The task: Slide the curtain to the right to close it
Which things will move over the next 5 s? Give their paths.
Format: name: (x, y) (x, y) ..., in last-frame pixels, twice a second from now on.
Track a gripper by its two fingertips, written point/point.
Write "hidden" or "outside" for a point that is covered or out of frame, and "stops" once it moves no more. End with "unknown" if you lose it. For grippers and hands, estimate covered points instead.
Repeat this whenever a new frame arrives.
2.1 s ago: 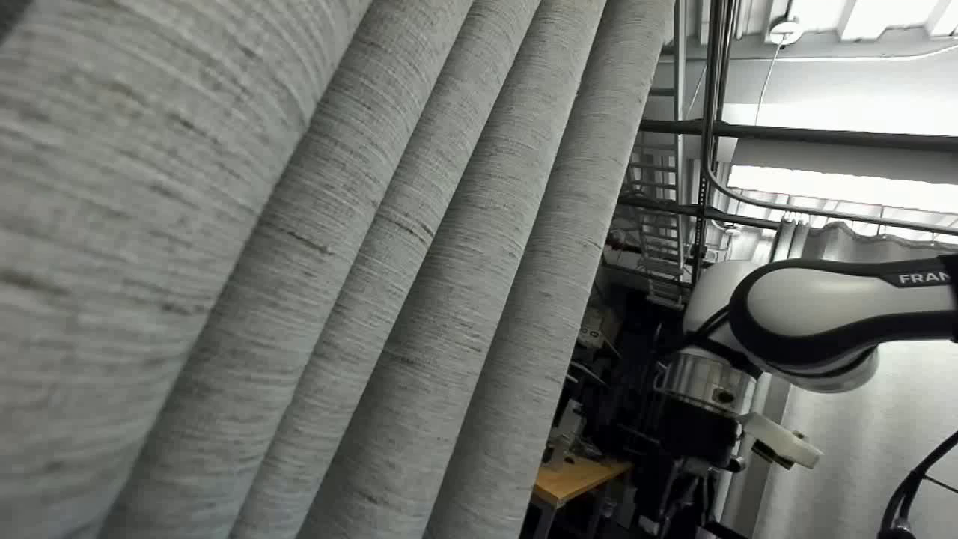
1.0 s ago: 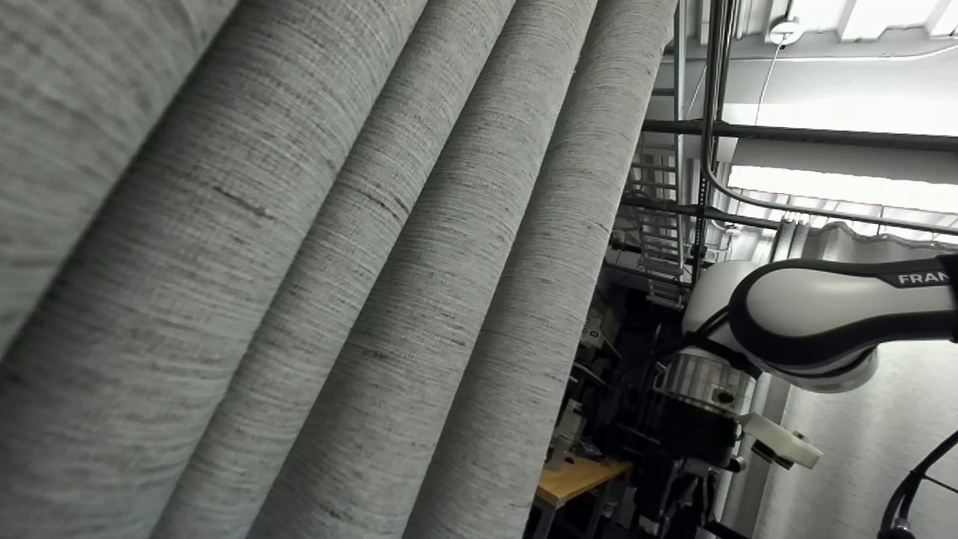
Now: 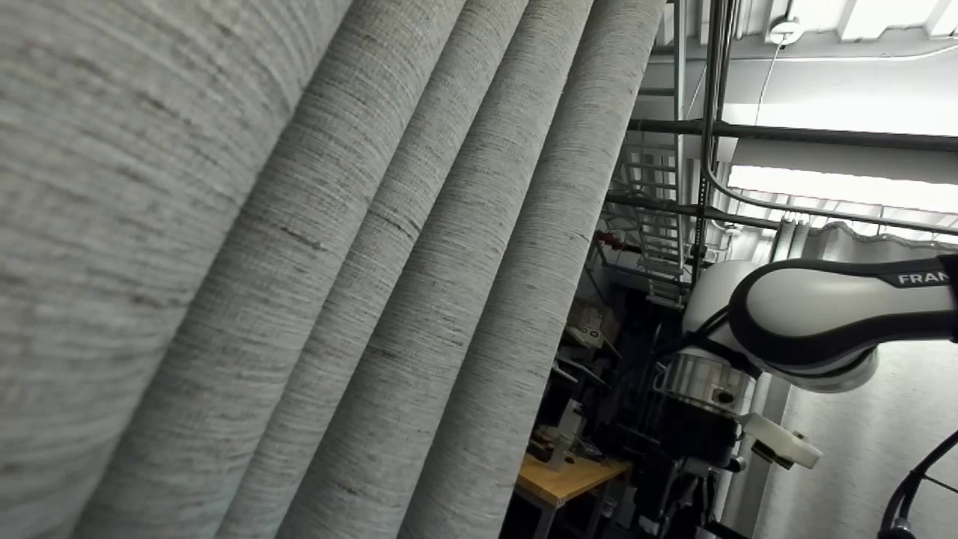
gripper: outside outside outside outside (623, 448)/(589, 431) (599, 378)/(570, 349) (597, 377)/(569, 347) (595, 367)/(568, 337) (583, 304)/(564, 268) (578, 255)/(571, 221) (573, 240)/(569, 210)

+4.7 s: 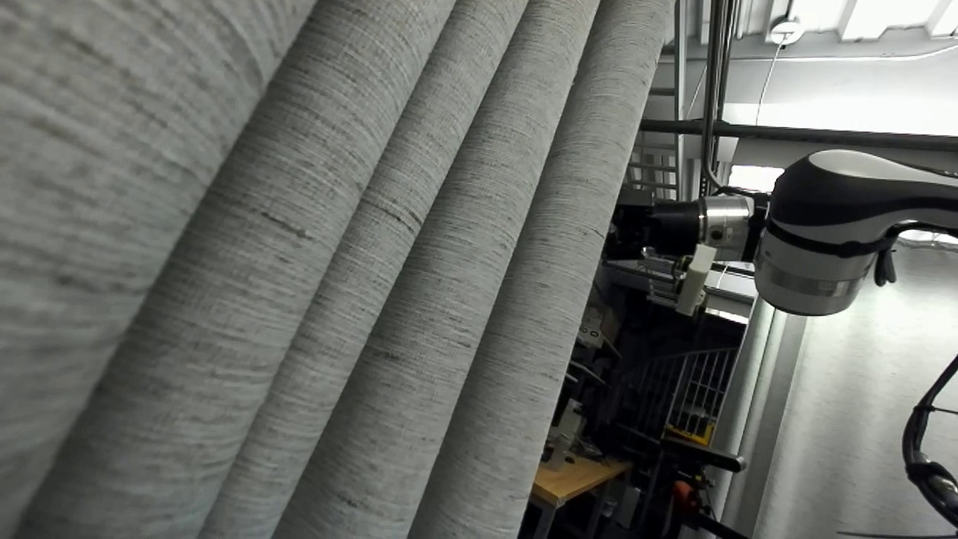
gray fabric curtain: (304, 259) (301, 258) (301, 258) (301, 258) (301, 258) (301, 258) (301, 258) (281, 256) (288, 256) (293, 256) (296, 256)
gripper: (577, 244)/(572, 212) (572, 240)/(569, 210) (554, 213)/(554, 188) (546, 175)/(551, 156) (559, 169)/(567, 152) (577, 175)/(594, 158) (580, 154)/(601, 133) (537, 85)/(553, 58) (530, 139)/(531, 134) (541, 168)/(540, 168) (559, 200)/(559, 200)

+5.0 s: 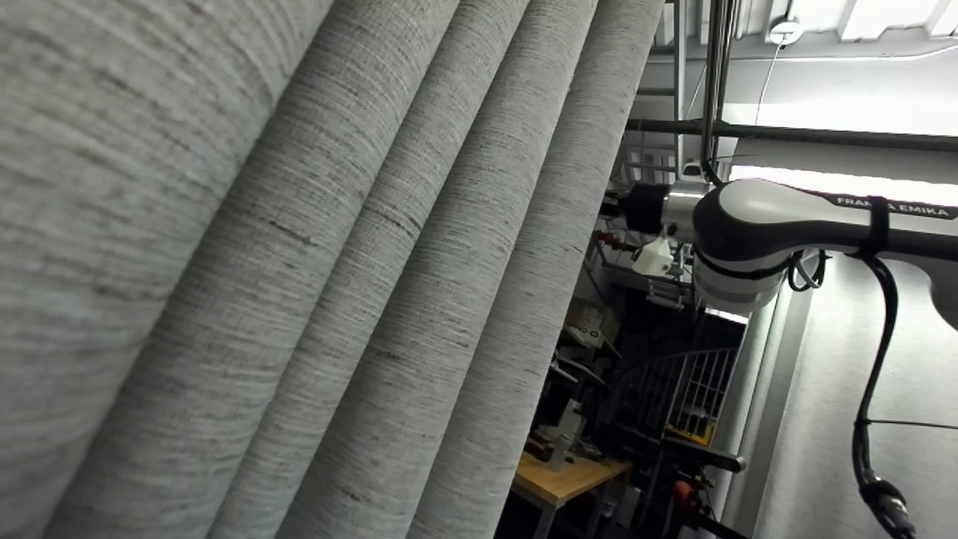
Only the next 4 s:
gray fabric curtain: (296, 256) (300, 256) (316, 258) (336, 261) (341, 262) (322, 262) stops
gripper: (559, 200)/(559, 200) (588, 222)/(588, 222) (620, 240)/(619, 241) (649, 268)/(648, 269) (650, 254)/(649, 254) (624, 235)/(624, 235) stops

